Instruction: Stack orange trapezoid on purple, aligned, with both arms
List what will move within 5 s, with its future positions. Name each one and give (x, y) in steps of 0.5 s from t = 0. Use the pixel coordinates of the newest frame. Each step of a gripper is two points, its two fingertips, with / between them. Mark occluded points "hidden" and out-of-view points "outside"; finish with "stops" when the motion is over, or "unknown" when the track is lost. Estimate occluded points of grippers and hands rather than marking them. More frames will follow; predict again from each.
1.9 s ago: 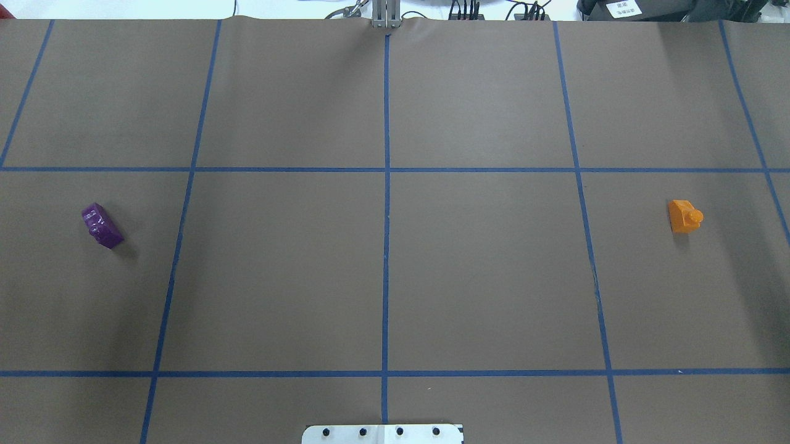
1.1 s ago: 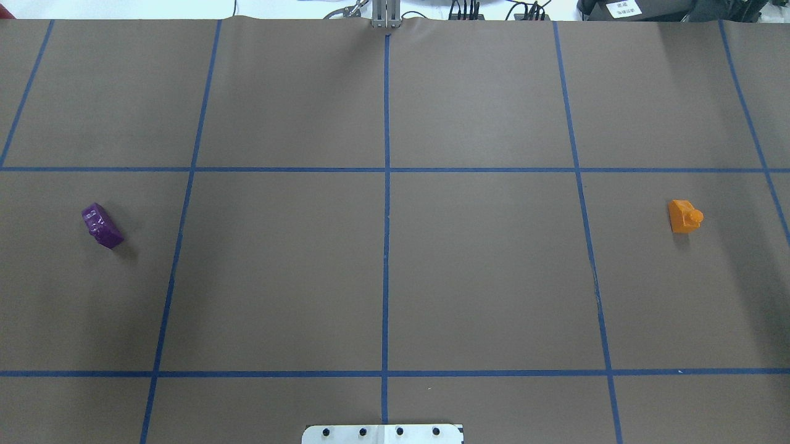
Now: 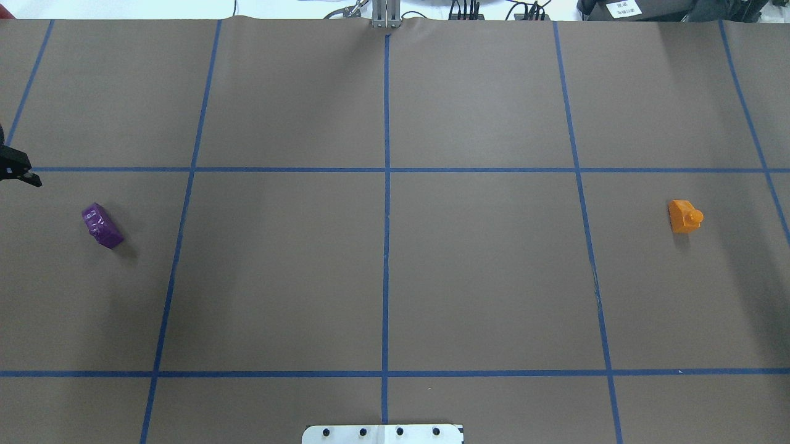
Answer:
purple block: (102, 226) (102, 226) (102, 226) (102, 226) (103, 226) (104, 226) (109, 221) (126, 206) (200, 199) (320, 200) (379, 201)
robot's left gripper: outside/(37, 184) (49, 234)/(93, 206) (69, 233)/(112, 207) (80, 236)/(123, 211) (85, 238)/(125, 215) (96, 239)/(125, 223) (111, 232)/(127, 224) (130, 208)/(148, 208) (239, 202)/(255, 209) (330, 207)/(344, 218) (373, 202)/(387, 212)

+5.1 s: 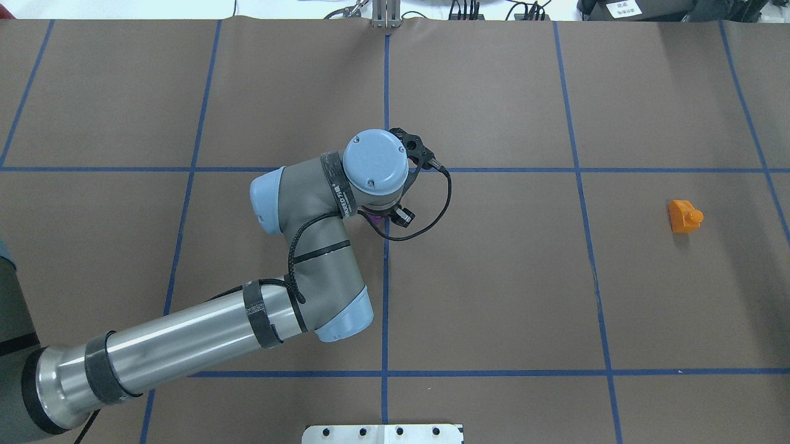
robot's left gripper: (377, 203)/(390, 213) (387, 201)/(401, 212) (379, 187)/(402, 204) (372, 158)/(410, 182) (341, 127)/(385, 148) (292, 119)/(340, 140) (283, 121)/(332, 142) (280, 123)/(329, 144) (278, 124)/(327, 146) (277, 125)/(326, 146) (275, 119)/(324, 140)
robot's right gripper: outside outside outside outside (781, 172)/outside (714, 197)/(759, 202) (676, 212)/(720, 215) (667, 213)/(710, 216) (664, 216)/(702, 218) (667, 220)/(699, 222) (668, 210)/(685, 212)

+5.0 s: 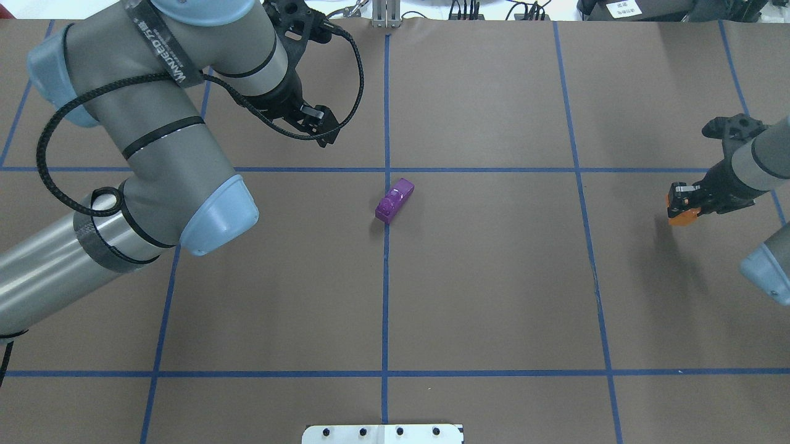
orange trapezoid block: (683, 208) (622, 156) (513, 135) (439, 146) (408, 159) (396, 173) (383, 187) (384, 191) (385, 195) stops
robot's left gripper: (275, 120)/(324, 141) (234, 101)/(284, 121) (111, 80)/(159, 100) outside/(28, 107) outside stops
robot's right gripper: (669, 213)/(686, 214) (609, 158)/(628, 160) (496, 138)/(514, 143) (420, 144)/(437, 153) (379, 162)/(392, 173) (369, 174)/(381, 186) (374, 185)/(386, 197) (376, 188)/(388, 200) (377, 193)/(389, 204) stops

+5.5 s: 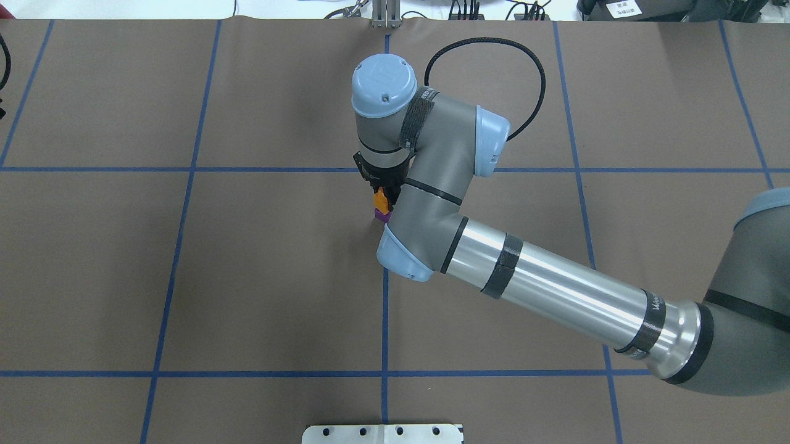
robot's left gripper: outside/(1, 119) outside/(0, 119) outside/(1, 119) outside/(1, 119) outside/(2, 118) outside outside outside outside outside outside
robot's right gripper: (381, 196)/(393, 207) (381, 200)/(393, 211) (382, 203)/(393, 213) (380, 200)/(394, 213) (368, 168)/(401, 198) (434, 137)/(480, 165) (629, 121)/(685, 132) outside outside outside outside

